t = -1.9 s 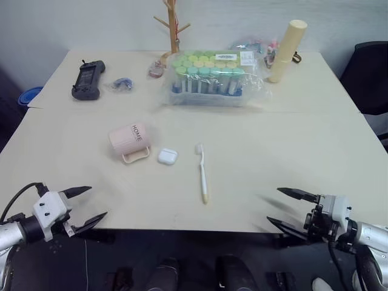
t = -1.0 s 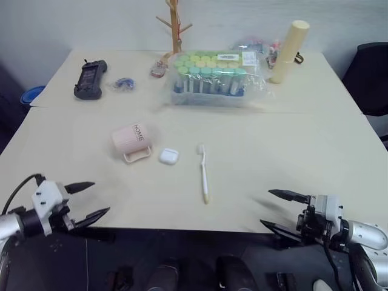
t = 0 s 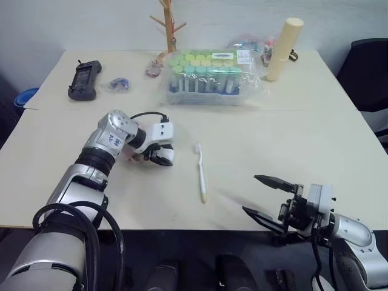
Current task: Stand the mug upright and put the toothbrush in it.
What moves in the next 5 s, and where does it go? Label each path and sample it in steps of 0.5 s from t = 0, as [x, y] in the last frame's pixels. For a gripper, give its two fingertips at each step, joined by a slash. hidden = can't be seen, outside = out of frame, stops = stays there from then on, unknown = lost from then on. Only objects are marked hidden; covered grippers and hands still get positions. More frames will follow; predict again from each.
pink mug: [129, 144] [128, 145] [123, 143] [129, 141] [129, 141] [129, 141] [137, 141] [175, 140] [160, 150] [159, 154] [161, 154]
white earbud case: [166, 156] [184, 142] [39, 179] [29, 199] [31, 199] [33, 199] [34, 200] [32, 202] stops
left gripper: [172, 147]/[173, 165] [191, 133]/[190, 151] [38, 169]/[57, 174] [28, 172]/[58, 179] [73, 166]/[98, 172] [118, 160]/[138, 165] [154, 153]/[166, 157] [183, 151]/[189, 156] [176, 164]/[183, 181] [149, 173]/[158, 197] [126, 172]/[137, 197]
right gripper: [254, 176]/[242, 206] [248, 171]/[237, 201] [222, 158]/[215, 189] [224, 158]/[216, 190] [231, 160]/[223, 191] [239, 162]/[229, 192] [246, 164]/[235, 194] [258, 169]/[245, 196] [260, 167]/[245, 195] [283, 185]/[268, 212] [248, 176]/[232, 198]

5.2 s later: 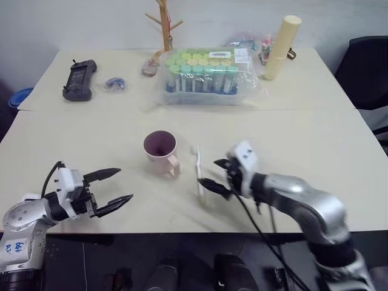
white earbud case: [30, 203] [24, 208] [19, 211] hidden hidden [21, 210] [20, 211] stops
white toothbrush: [199, 173] [204, 175] [213, 138] [203, 128] [206, 135] [211, 141] [221, 145] [221, 146] [216, 146] [209, 144] [209, 144]
left gripper: [121, 169]/[133, 195] [128, 169]/[140, 195] [118, 163]/[132, 189] [114, 162]/[130, 185] [110, 162]/[128, 184] [108, 163]/[127, 184] [112, 164]/[129, 186] [117, 166]/[133, 190] [131, 170]/[144, 198] [122, 175]/[136, 200] [120, 172]/[136, 197]
right gripper: [214, 162]/[198, 180] [200, 164]/[195, 172] [209, 133]/[205, 137] [197, 108]/[189, 119] [194, 96]/[182, 113] [199, 100]/[183, 121] [220, 139]/[206, 152] [222, 136]/[210, 142] [218, 142]/[214, 145] [220, 138]/[215, 142] [217, 137]/[203, 144]

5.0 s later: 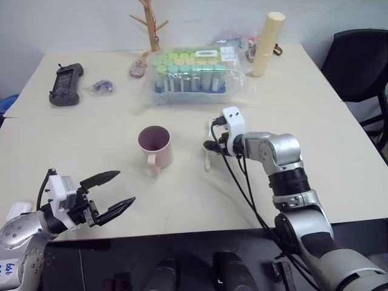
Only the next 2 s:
pink mug: [156, 149] [152, 149] [152, 149] [150, 150] [147, 150]
white earbud case: [19, 212] [13, 216] [13, 216] [10, 219] [5, 222]
white toothbrush: [209, 144] [205, 146] [176, 107] [150, 103] [151, 132]
left gripper: [120, 172]/[136, 197] [122, 169]/[137, 195] [116, 161]/[133, 184] [110, 154]/[128, 174] [110, 155]/[128, 175]
right gripper: [217, 137]/[203, 144] [203, 139]/[199, 143] [174, 102]/[169, 105] [148, 88]/[140, 96] [145, 102]/[136, 115]

